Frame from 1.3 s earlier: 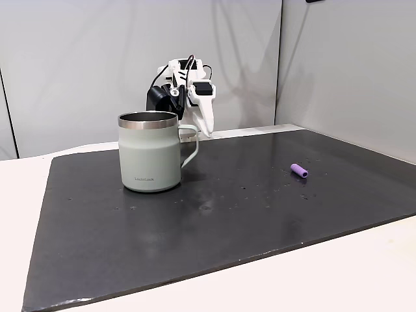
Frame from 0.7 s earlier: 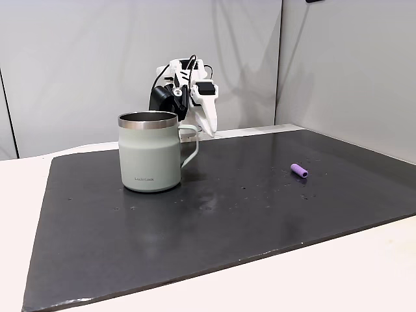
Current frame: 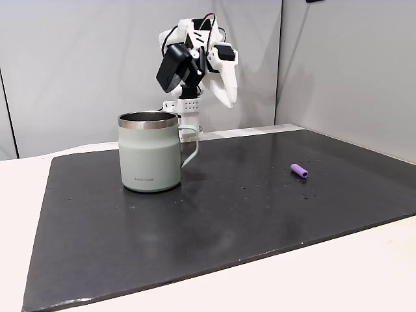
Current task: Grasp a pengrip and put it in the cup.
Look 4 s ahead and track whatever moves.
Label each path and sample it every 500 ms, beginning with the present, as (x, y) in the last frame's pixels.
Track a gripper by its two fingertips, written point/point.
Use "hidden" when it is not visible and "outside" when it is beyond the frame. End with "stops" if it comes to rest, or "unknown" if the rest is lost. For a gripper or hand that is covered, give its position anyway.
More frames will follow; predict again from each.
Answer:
purple pen grip: (299, 170) (299, 170) (299, 170) (299, 170) (299, 170) (299, 170) (294, 170) (280, 104) (180, 54)
white robot gripper: (231, 108)/(234, 102) (248, 119)/(259, 116) (265, 131)/(283, 129) (282, 142)/(308, 143) (280, 167)/(308, 169) (287, 174)/(315, 174) (287, 173)/(300, 172) (275, 109)/(287, 106) (176, 57)/(183, 53)

